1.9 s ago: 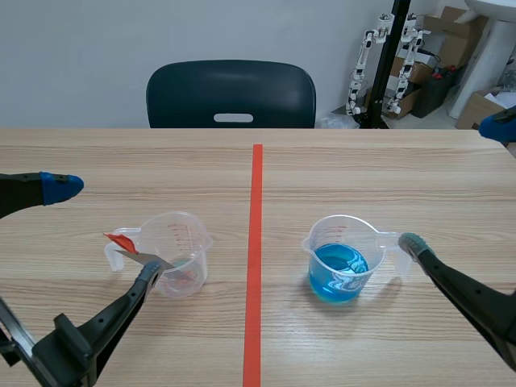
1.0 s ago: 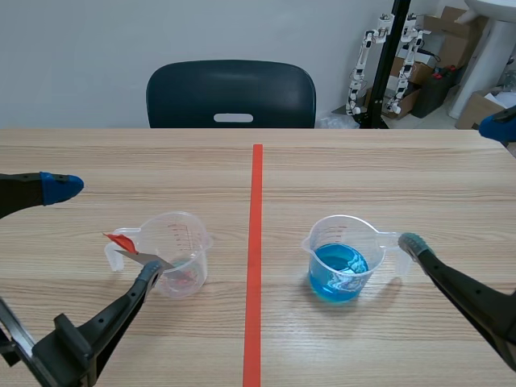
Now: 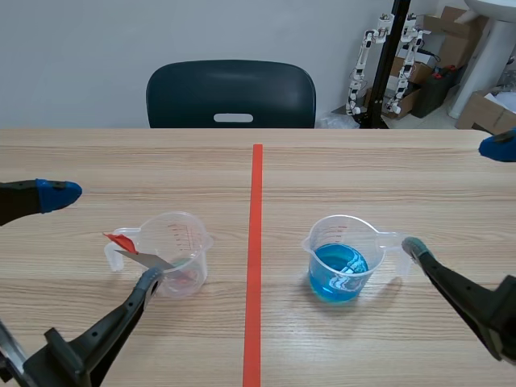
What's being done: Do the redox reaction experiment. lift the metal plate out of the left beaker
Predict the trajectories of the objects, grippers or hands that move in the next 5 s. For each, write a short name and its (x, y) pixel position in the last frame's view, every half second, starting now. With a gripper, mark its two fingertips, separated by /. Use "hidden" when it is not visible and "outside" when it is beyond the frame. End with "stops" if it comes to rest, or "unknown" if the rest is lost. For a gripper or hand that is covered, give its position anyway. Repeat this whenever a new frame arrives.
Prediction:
metal plate with red tab: (153, 262) (153, 262) (153, 262) (153, 262) (153, 262) (153, 262) (153, 262) (151, 259) (158, 251) (169, 244) (164, 248)
robot's left gripper: (76, 199)/(150, 269) (56, 253)/(133, 322) outside/(53, 375) outside outside outside outside outside outside outside outside
robot's right gripper: (421, 240)/(495, 151) (336, 226)/(391, 146) (255, 255)/(290, 169) (189, 281)/(214, 191) (170, 267)/(188, 200) (158, 267)/(167, 219) (141, 269)/(148, 233) (142, 251)/(142, 250) (153, 219)/(153, 219) (164, 210)/(164, 210) (163, 221)/(172, 207)

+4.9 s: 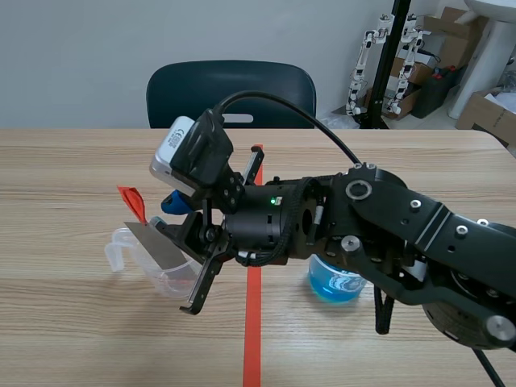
metal plate with red tab: (163, 248) (167, 248) (169, 250) (168, 247) (169, 235) (134, 168) (117, 137) (117, 128) (130, 135) (140, 139) (142, 142)
robot's right gripper: (163, 220)/(171, 206) (167, 223)/(176, 208) (175, 227)/(183, 213) (165, 222)/(173, 208) (164, 216)/(164, 216) (132, 108)/(133, 108) (126, 93)/(127, 92) (115, 55)/(116, 54) (123, 70)/(124, 70) (136, 76)/(137, 76) (137, 79)/(138, 78)

